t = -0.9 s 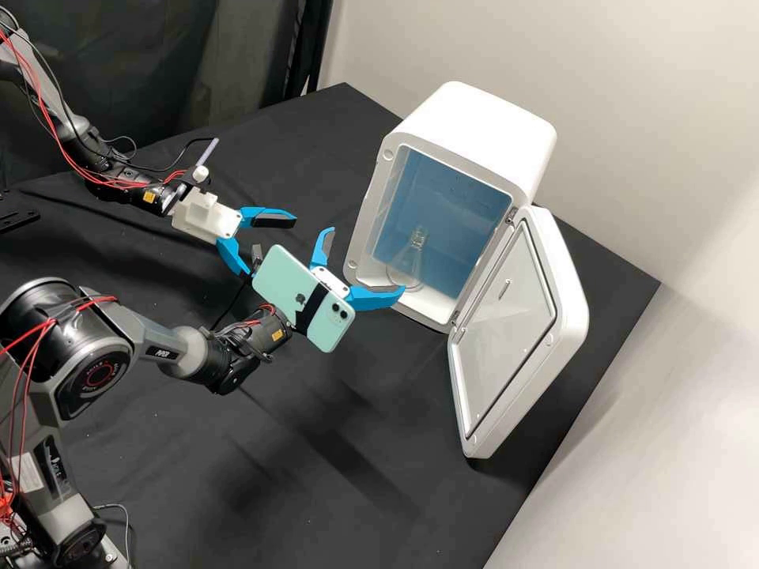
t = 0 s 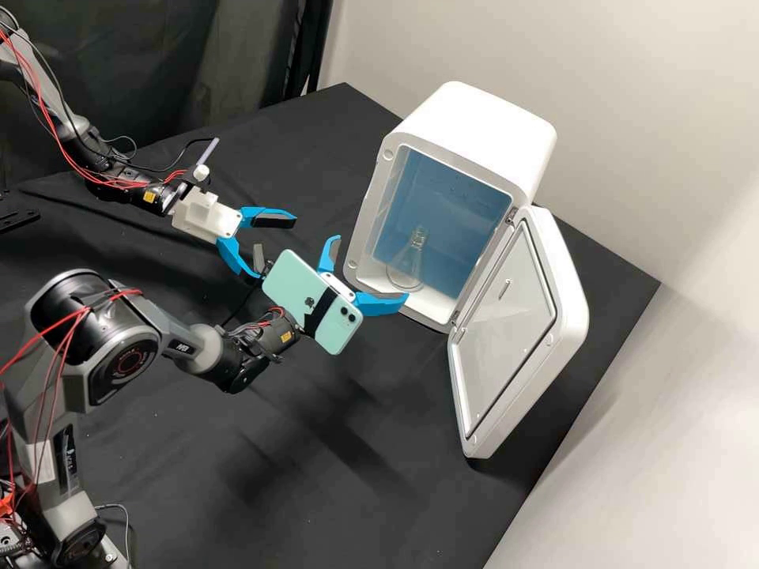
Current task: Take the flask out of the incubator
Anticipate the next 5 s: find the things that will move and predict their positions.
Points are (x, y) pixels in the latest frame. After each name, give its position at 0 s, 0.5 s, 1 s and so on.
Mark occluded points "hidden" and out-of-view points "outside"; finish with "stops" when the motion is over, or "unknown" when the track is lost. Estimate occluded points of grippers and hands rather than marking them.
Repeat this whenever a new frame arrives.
robot's right gripper: (364, 278) (383, 274) (397, 266) (396, 260) (400, 266) (404, 280) (396, 284) (408, 287) (418, 275) (424, 255) (418, 263)

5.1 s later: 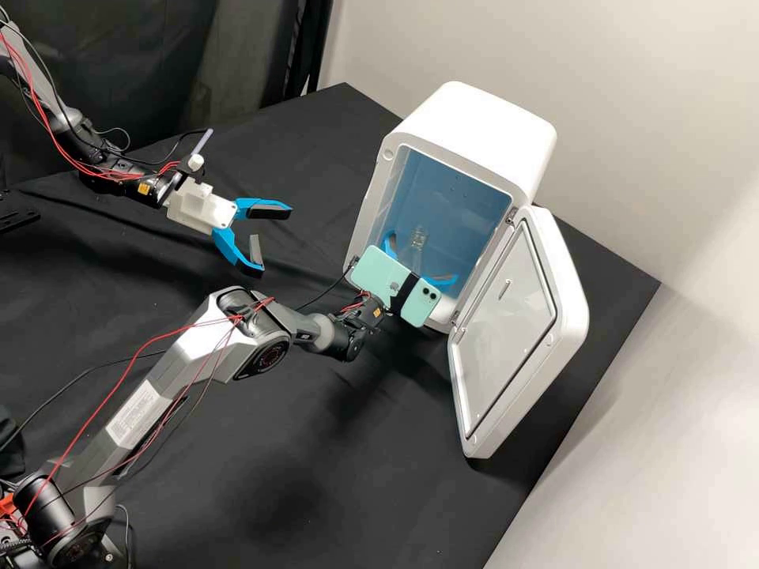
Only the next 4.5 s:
robot's right gripper: (418, 263) (417, 267) (415, 270) (417, 268) (416, 270) (416, 270) (416, 269) (414, 269) (412, 270) (401, 272)

